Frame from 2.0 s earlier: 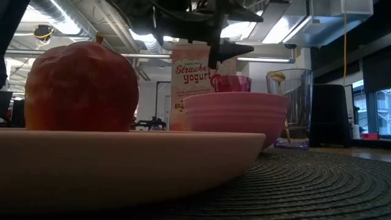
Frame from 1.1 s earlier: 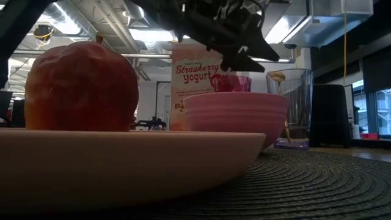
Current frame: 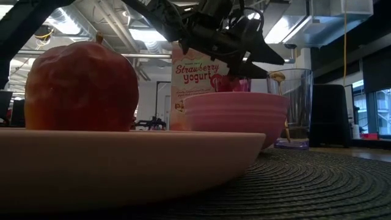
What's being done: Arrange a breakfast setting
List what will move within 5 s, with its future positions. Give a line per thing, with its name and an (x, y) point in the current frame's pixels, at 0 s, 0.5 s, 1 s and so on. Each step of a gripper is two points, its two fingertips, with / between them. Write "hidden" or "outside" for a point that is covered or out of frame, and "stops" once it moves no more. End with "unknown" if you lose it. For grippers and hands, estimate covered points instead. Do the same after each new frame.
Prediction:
robot's right gripper: outside outside outside outside outside (287, 19)/(286, 17) (292, 54)/(290, 52) (291, 72)/(289, 69) (291, 76)/(289, 74) (287, 73)/(284, 71) (283, 70)/(280, 68)

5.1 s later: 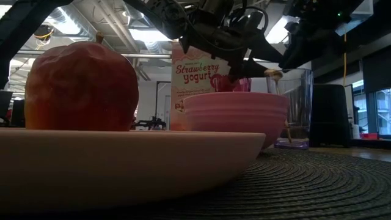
gold spoon: (280, 103) (279, 102) (279, 102) (279, 100) (282, 92) (283, 77) (270, 58) (257, 39) (227, 29) (203, 12) (190, 3)
robot's left gripper: (274, 73)/(283, 61) (274, 72)/(280, 64) (277, 69)/(280, 63) (280, 64)/(281, 62) (283, 54)/(284, 53) (287, 35)/(288, 33) (285, 17)/(285, 15) outside outside outside outside
robot's right gripper: (283, 70)/(280, 68) (283, 70)/(280, 68) (282, 70)/(279, 67) (282, 69)/(279, 66) (282, 69)/(279, 66) (282, 65)/(281, 61) (284, 61)/(282, 57) (284, 61)/(283, 57) (284, 61)/(283, 57) (284, 46)/(283, 43) (292, 26)/(291, 24)

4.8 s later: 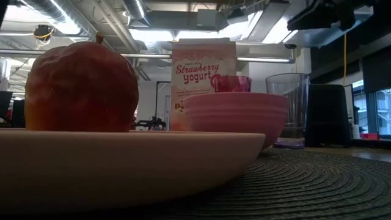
gold spoon: (190, 3) hidden hidden (167, 37) (166, 103) (166, 108) (162, 122) hidden hidden hidden hidden
robot's left gripper: outside outside outside outside (176, 69)/(177, 69) (175, 79)/(176, 78) (177, 75)/(177, 74) (180, 71)/(180, 68) (169, 36)/(168, 34) (148, 73)/(146, 71) (171, 110)/(171, 109)
robot's right gripper: (289, 27)/(288, 25) (291, 24)/(290, 22) (290, 22)/(290, 20) (291, 24)/(290, 21) (291, 24)/(290, 22) (291, 24)/(290, 22) (291, 24)/(290, 21) (291, 24)/(290, 21) (290, 24)/(290, 22) (287, 19)/(286, 17) (283, 16)/(282, 14)

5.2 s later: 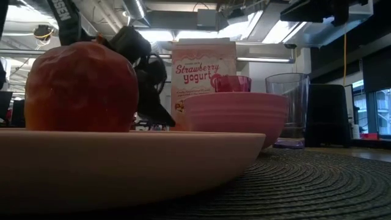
clear drinking glass: (288, 110) (288, 110) (288, 110) (288, 110) (288, 110) (288, 110) (288, 110) (288, 110) (288, 110) (284, 115) (280, 122)
red translucent cup: (233, 101) (233, 101) (233, 101) (233, 101) (233, 101) (233, 101) (233, 101) (233, 101) (233, 101) (225, 102) (216, 103)
robot's left gripper: (174, 125)/(174, 124) (173, 139)/(173, 139) (179, 142)/(179, 142) (184, 117)/(184, 117) (164, 26)/(164, 26) outside (103, 9)/(102, 9) (100, 34)/(99, 34) (99, 59)/(98, 58) (98, 67)/(98, 67) (98, 67)/(98, 67)
robot's right gripper: (282, 17)/(281, 15) (282, 17)/(281, 15) (282, 18)/(281, 16) (282, 18)/(281, 16) outside outside outside (326, 14)/(319, 18) (321, 54)/(313, 57) (315, 92)/(309, 94) (318, 85)/(311, 88)

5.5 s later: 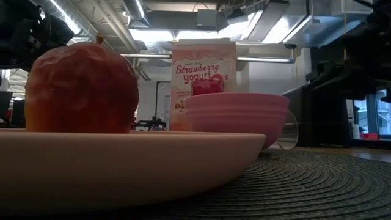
clear drinking glass: (276, 129) (274, 129) (272, 129) (272, 129) (272, 129) (271, 120) (271, 110) (271, 101) (267, 106) (260, 109) (251, 111)
robot's right gripper: (311, 91)/(305, 90) (286, 103)/(280, 97) (270, 111)/(264, 103) (287, 103)/(281, 96) (279, 114)/(274, 106) (269, 112)/(268, 111) (270, 96)/(270, 96) (266, 76)/(266, 76) (264, 85)/(264, 85) (253, 83)/(253, 83) (250, 82)/(250, 82)

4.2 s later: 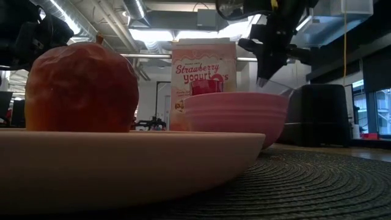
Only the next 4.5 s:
clear drinking glass: (265, 108) (256, 110) (248, 112) (241, 114) stops
robot's left gripper: (103, 70)/(103, 69) (103, 70)/(103, 69) (103, 70)/(103, 69) (103, 70)/(103, 69) (101, 69)/(101, 69) (99, 48)/(98, 48) (98, 53)/(98, 52) (96, 61)/(96, 61) stops
robot's right gripper: (259, 85)/(259, 85) (253, 83)/(253, 83) (250, 82)/(248, 81) (251, 69)/(246, 67) (267, 30)/(266, 30) (292, 22)/(292, 22) (302, 31)/(301, 31) (299, 39)/(299, 39) (309, 42)/(309, 42) (310, 67)/(310, 67)

